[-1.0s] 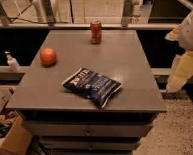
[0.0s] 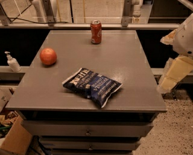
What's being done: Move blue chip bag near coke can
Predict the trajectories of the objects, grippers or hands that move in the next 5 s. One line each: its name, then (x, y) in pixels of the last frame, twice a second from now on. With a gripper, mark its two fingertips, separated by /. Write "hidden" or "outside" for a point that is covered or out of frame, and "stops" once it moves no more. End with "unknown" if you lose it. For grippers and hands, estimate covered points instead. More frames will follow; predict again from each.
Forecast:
blue chip bag: (92, 86) (92, 86) (92, 86) (92, 86) (92, 86) (92, 85) (91, 83) (90, 81) (95, 76) (105, 64) (107, 63)
robot gripper with yellow fingers: (161, 91)/(161, 41) (144, 94)/(148, 47) (126, 101)/(131, 55) (110, 108)/(118, 62) (101, 108)/(111, 65) (95, 105)/(106, 67) (94, 100)/(103, 70) (92, 94)/(99, 74) (99, 83)/(105, 70) (109, 69)/(115, 57) (111, 68)/(116, 56)

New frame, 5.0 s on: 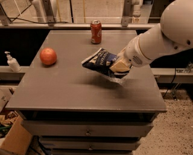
blue chip bag: (107, 63) (114, 56) (117, 49) (114, 46) (112, 43) (110, 41) stops
robot gripper with yellow fingers: (111, 68)/(116, 56) (117, 62)/(123, 51) (120, 55)/(125, 44) (118, 51)/(122, 41) (115, 48)/(119, 39) (113, 46)/(117, 37) (111, 46)/(115, 37) (111, 47)/(115, 37) (109, 52)/(115, 33) (106, 56)/(116, 29) (109, 56)/(121, 26)

